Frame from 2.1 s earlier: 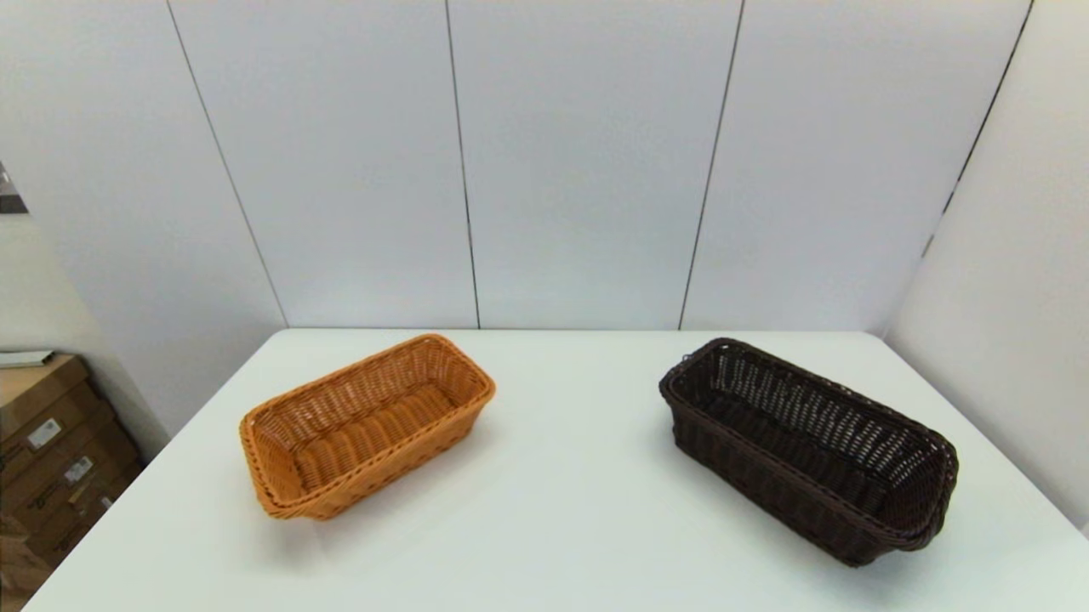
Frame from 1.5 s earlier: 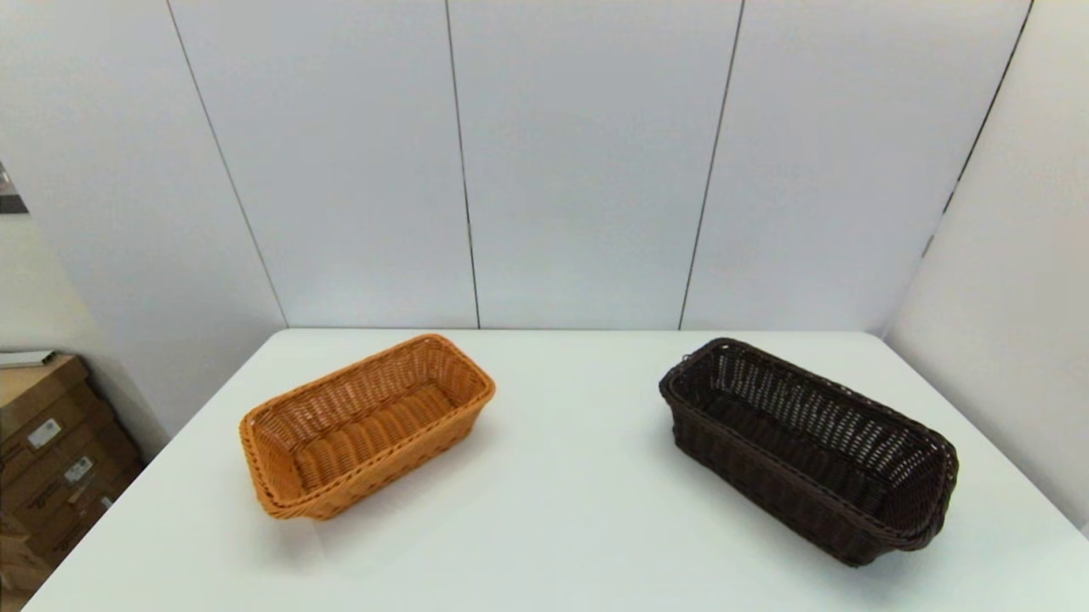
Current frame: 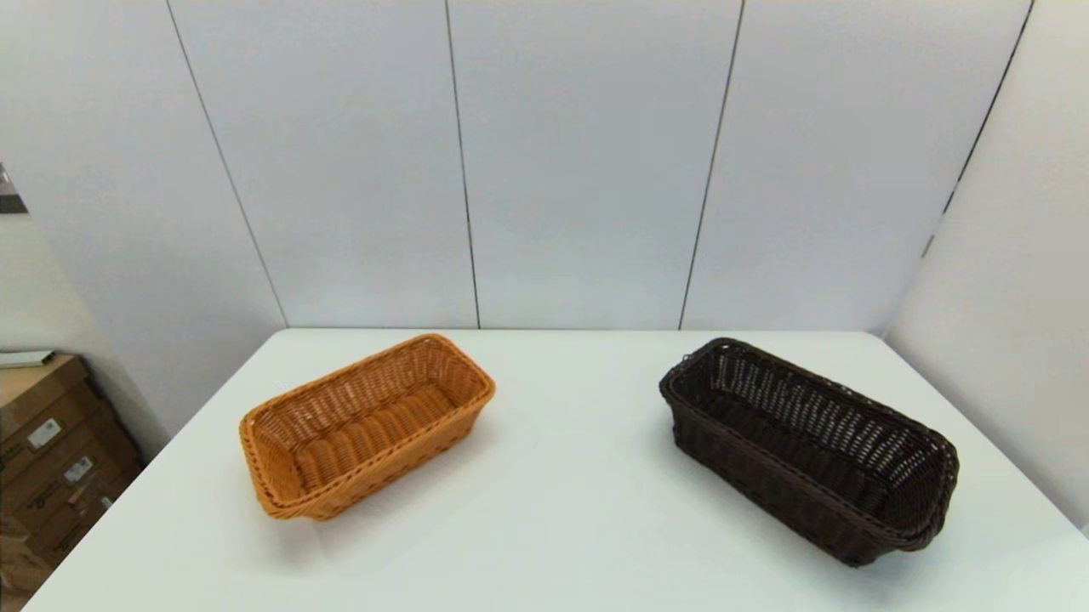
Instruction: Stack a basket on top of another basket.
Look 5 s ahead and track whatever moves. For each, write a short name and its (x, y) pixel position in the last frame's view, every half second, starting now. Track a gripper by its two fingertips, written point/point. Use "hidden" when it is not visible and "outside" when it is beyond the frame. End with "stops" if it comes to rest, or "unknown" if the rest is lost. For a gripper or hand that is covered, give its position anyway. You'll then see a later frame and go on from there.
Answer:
orange wicker basket: (368, 427) (368, 427) (368, 427) (368, 427) (368, 427) (368, 427) (369, 426) (376, 422) (382, 418) (385, 390) (385, 346)
robot's left gripper: outside (110, 332)/(215, 267) (180, 421)/(271, 357) (177, 481)/(270, 419) (201, 497)/(287, 440) (232, 484)/(307, 434) (253, 483)/(321, 433) (261, 468)/(311, 431) (284, 454)/(293, 448) (270, 409)/(277, 401) (241, 361)/(249, 352)

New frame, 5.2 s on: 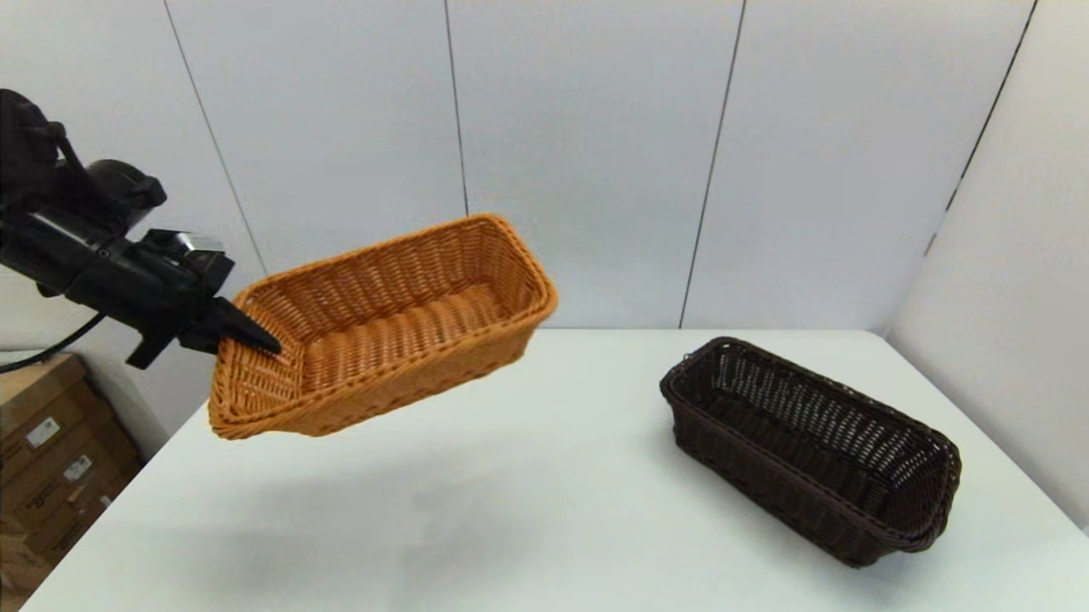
orange wicker basket: (385, 328) (442, 382) (500, 435) (526, 433) (533, 437) (533, 445) (535, 451) (540, 457) (544, 465) stops
robot's left gripper: (268, 356)/(275, 348) (344, 365)/(351, 360) (393, 409)/(401, 406) (416, 415)/(425, 412) (426, 424)/(435, 421) (428, 430)/(436, 427) (429, 434)/(438, 431) (433, 438)/(441, 435) (434, 442)/(442, 439) (416, 440)/(456, 427) (336, 382)/(391, 353)

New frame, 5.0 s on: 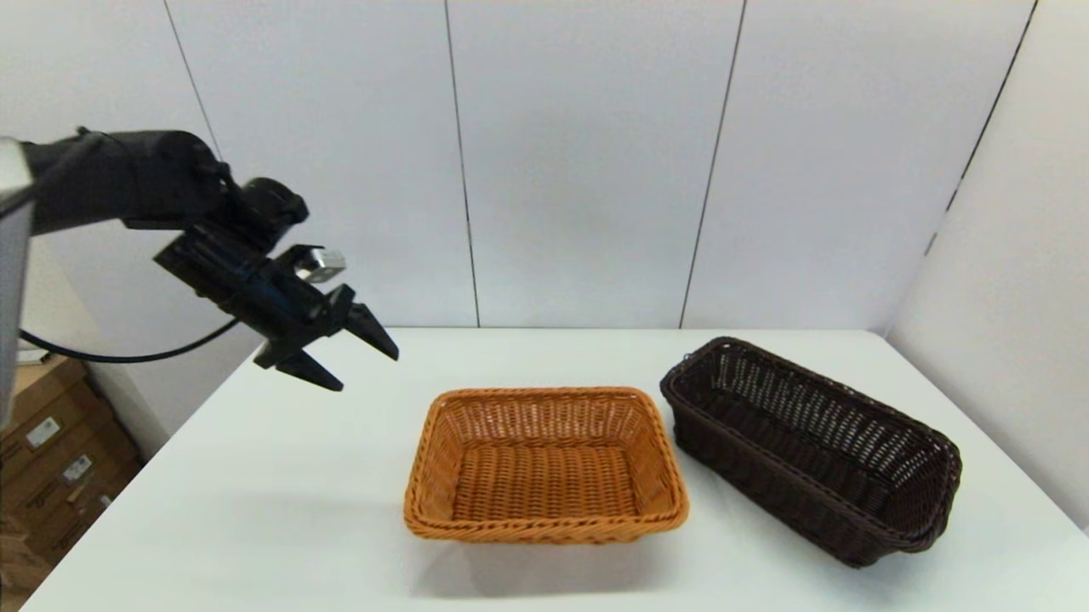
robot's left gripper: (336, 382)/(391, 353) (98, 319)/(175, 263) outside outside outside outside outside stops

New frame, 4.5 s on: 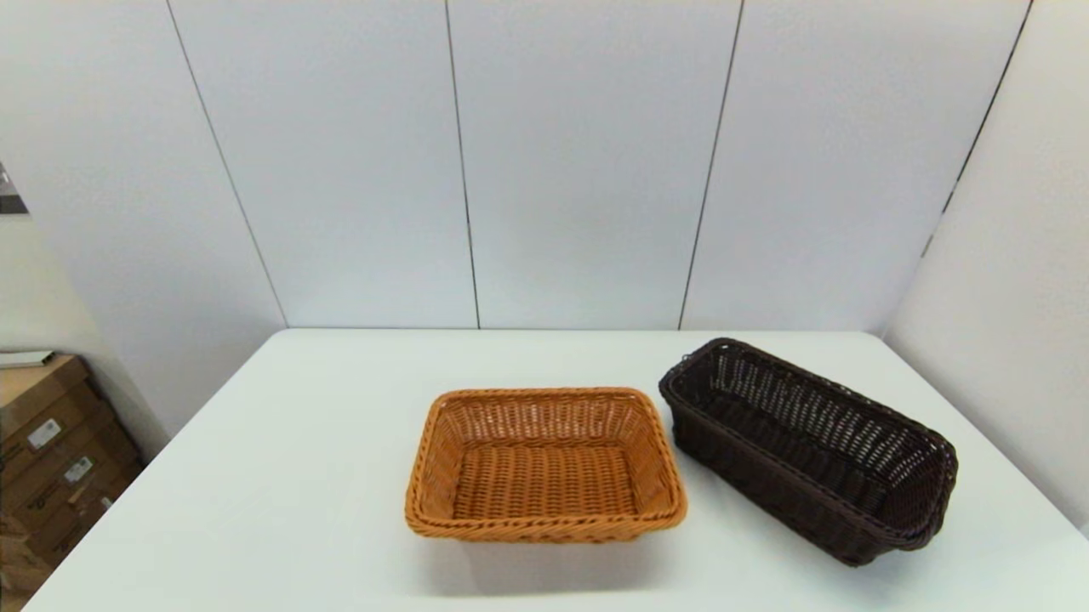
dark brown wicker basket: (808, 450) (808, 450) (808, 450) (808, 450) (808, 450) (808, 450) (809, 450) (817, 445) (825, 440) (870, 394) (881, 360)
robot's right gripper: outside outside (993, 406)/outside (913, 472)/(1037, 550) (872, 477)/(976, 549) (860, 480)/(951, 549) (855, 487)/(943, 552) (885, 504)/(916, 527) (912, 491)/(923, 500) (1006, 417)/(1019, 426) (1054, 379)/(1068, 388)

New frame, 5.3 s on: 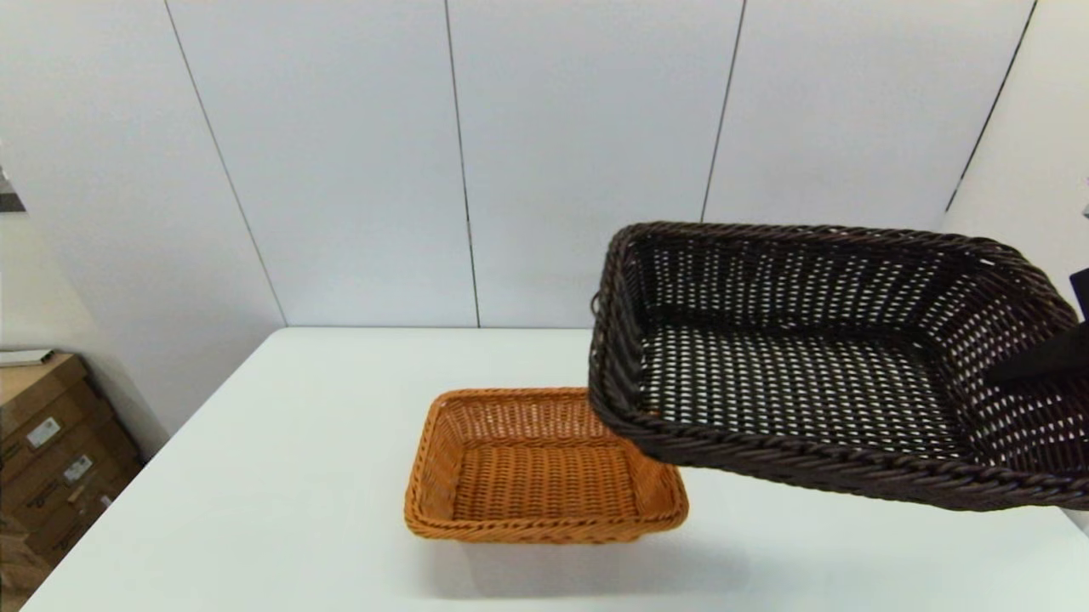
dark brown wicker basket: (841, 364) (700, 333) (634, 347) (586, 373) (544, 397) (541, 405) (538, 412) (536, 417) stops
robot's right gripper: (993, 373)/(1005, 380) (847, 327)/(857, 332) (725, 312)/(734, 317) (658, 354)/(667, 358) (653, 381)/(662, 385) (648, 391)/(658, 395) (644, 398)/(653, 402) (639, 406)/(648, 409) stops

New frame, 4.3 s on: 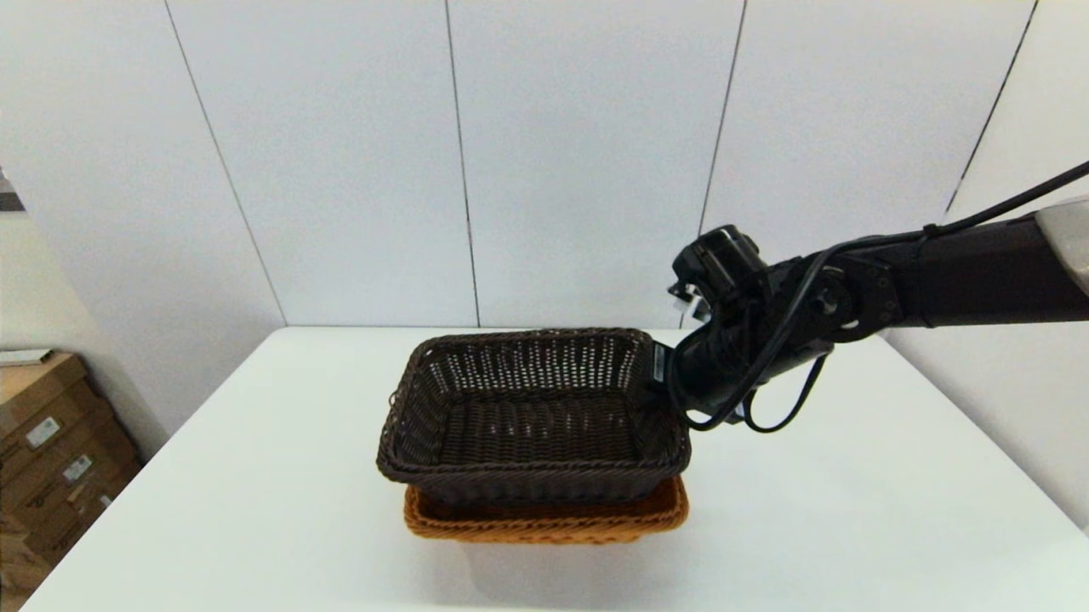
robot's right gripper: (638, 405)/(647, 409) (638, 410)/(647, 413) (641, 410)/(650, 414) (646, 410)/(655, 413) (639, 410)/(663, 419) (645, 372)/(696, 393) (729, 289)/(799, 311) (915, 215)/(1009, 249) outside outside outside

